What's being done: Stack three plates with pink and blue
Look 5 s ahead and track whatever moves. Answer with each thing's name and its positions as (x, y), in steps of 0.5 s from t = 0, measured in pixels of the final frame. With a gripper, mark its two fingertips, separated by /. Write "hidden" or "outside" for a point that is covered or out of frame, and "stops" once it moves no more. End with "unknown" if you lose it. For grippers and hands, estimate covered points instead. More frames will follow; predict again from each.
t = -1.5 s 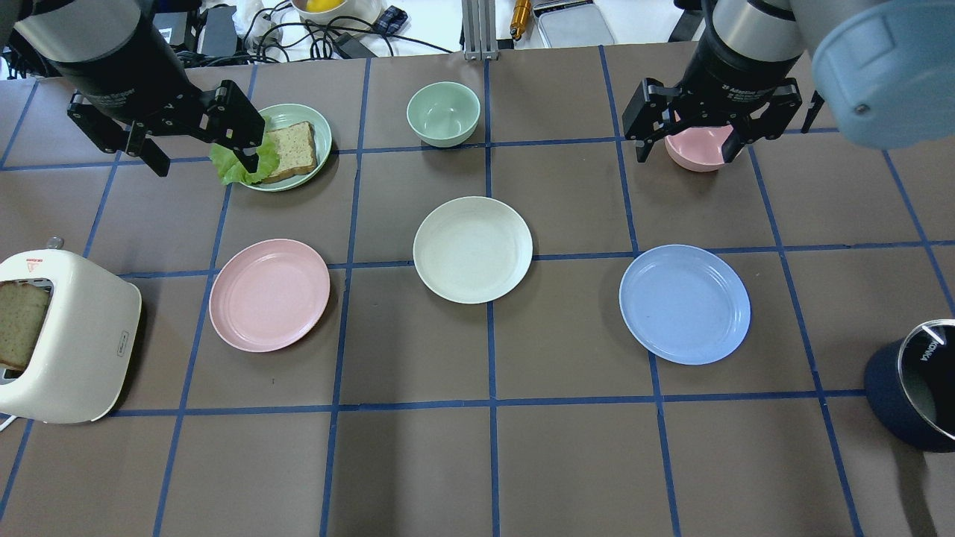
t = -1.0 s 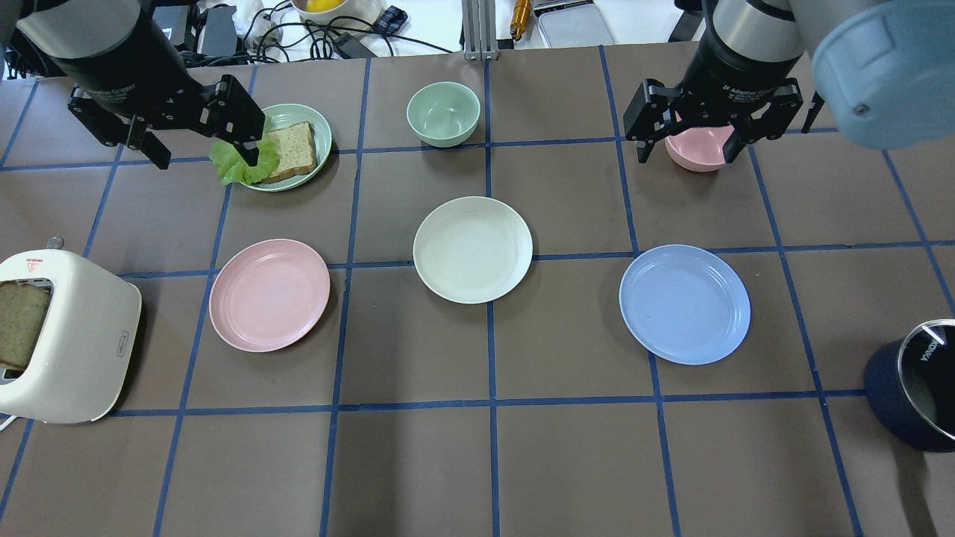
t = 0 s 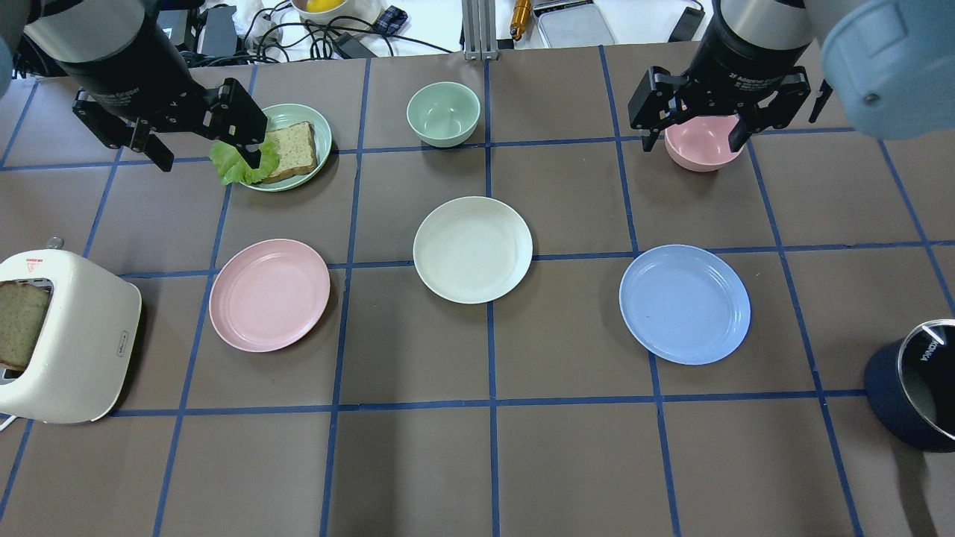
robot's left gripper: (174, 165)/(255, 162) (191, 171)/(267, 168) (191, 165)/(267, 163) (194, 170)/(269, 168) (193, 170)/(269, 168) (183, 167)/(260, 167) (187, 168)/(262, 168) (199, 164)/(272, 164) (208, 165)/(278, 165) (225, 170)/(292, 170) (255, 208)/(316, 207)
robot's right gripper: (648, 145)/(727, 147) (643, 165)/(717, 167) (673, 169)/(743, 177) (698, 218)/(762, 225) (716, 246)/(778, 254) (725, 268)/(784, 272) (726, 276)/(783, 279) stops

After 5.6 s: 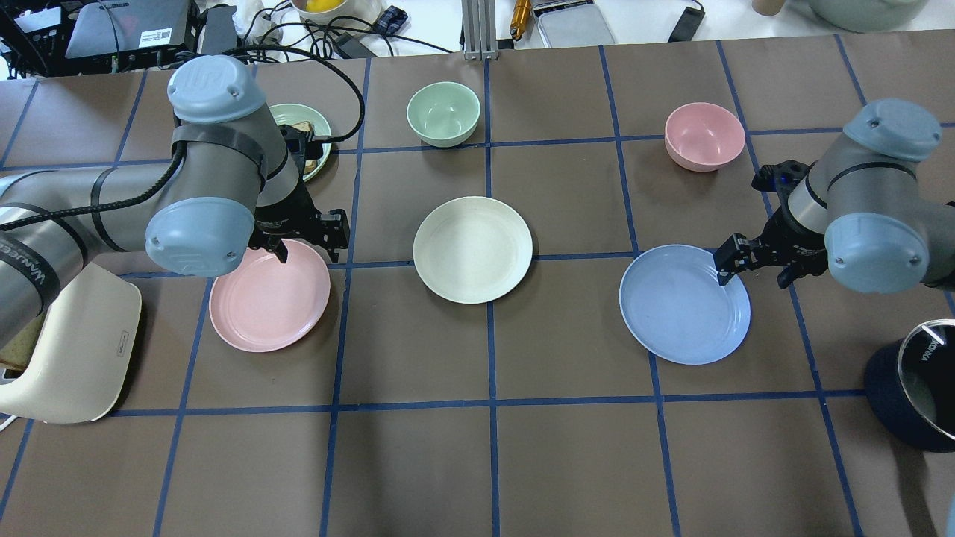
pink plate: (269, 295) (269, 295) (269, 295) (269, 295) (269, 295) (267, 295) (262, 295) (261, 290) (268, 263) (287, 240) (324, 223)
blue plate: (685, 304) (685, 304) (685, 304) (685, 304) (684, 300) (686, 285) (694, 262) (699, 242) stops
robot's left gripper: (287, 256)/(334, 256) (294, 268)/(334, 268) (303, 278)/(336, 278) (312, 282)/(343, 281) (316, 289)/(341, 288) (314, 292)/(333, 292) (322, 292)/(324, 292) (318, 284)/(320, 284) (324, 255)/(326, 255) (352, 231)/(355, 231) (403, 215)/(405, 215)
robot's right gripper: (722, 280)/(777, 284) (717, 285)/(772, 290) (715, 290)/(768, 294) (720, 295)/(757, 298) (734, 297)/(741, 298) (741, 283)/(745, 284) (753, 256)/(756, 257) (761, 236)/(764, 237) stops

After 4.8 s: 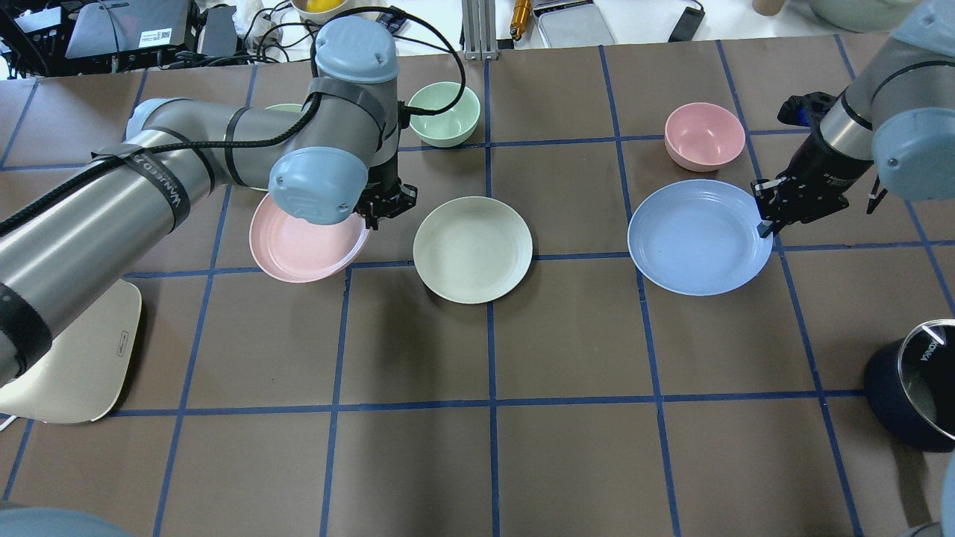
pink plate: (309, 228) (357, 217) (437, 213) (461, 227) (465, 241) (471, 249) stops
robot's left gripper: (382, 220)/(385, 220) (441, 212)/(443, 212) (495, 213)/(497, 213) (520, 229)/(522, 229) (520, 246)/(523, 247) (527, 249)/(529, 249) (532, 241)/(534, 241) (533, 239)/(535, 239) (532, 241)/(534, 241) (528, 243)/(530, 243) (513, 233)/(544, 237)

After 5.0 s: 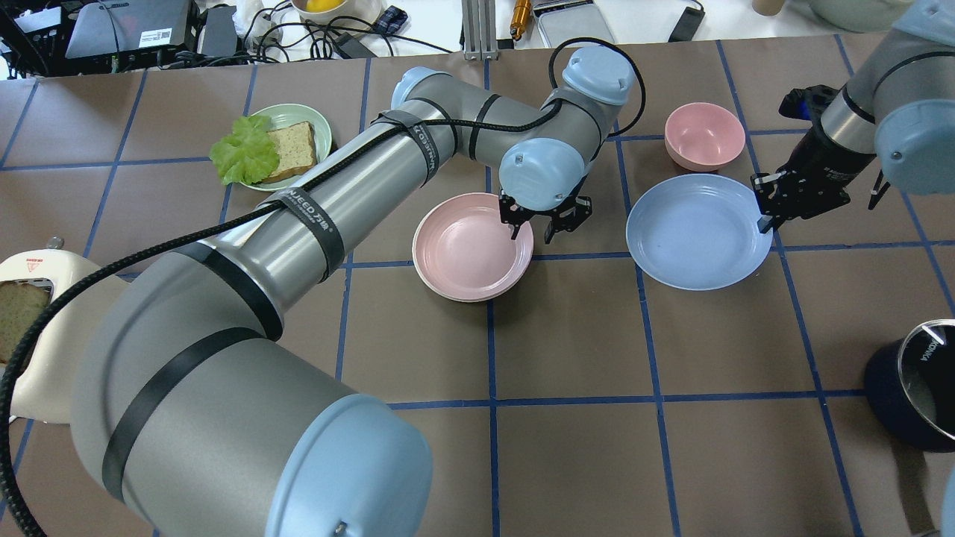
blue plate: (698, 231) (690, 231) (649, 230) (573, 227) (518, 227) (494, 230) (485, 239) (473, 245) stops
robot's left gripper: (514, 235)/(542, 238) (493, 202)/(550, 208) (438, 149)/(504, 154) (359, 114)/(434, 119) (309, 130)/(388, 137) (265, 176)/(348, 182) (214, 195)/(303, 198) (210, 230)/(296, 234) (203, 214)/(290, 223) (244, 189)/(326, 194) (251, 183)/(332, 188)
robot's right gripper: (762, 228)/(765, 229) (751, 226)/(754, 227) (714, 229)/(717, 229) (643, 226)/(646, 226) (573, 229)/(576, 230) (550, 238)/(553, 238) (544, 239)/(548, 240) (525, 192)/(564, 203) (578, 126)/(642, 134) (633, 155)/(706, 154) (642, 183)/(718, 183)

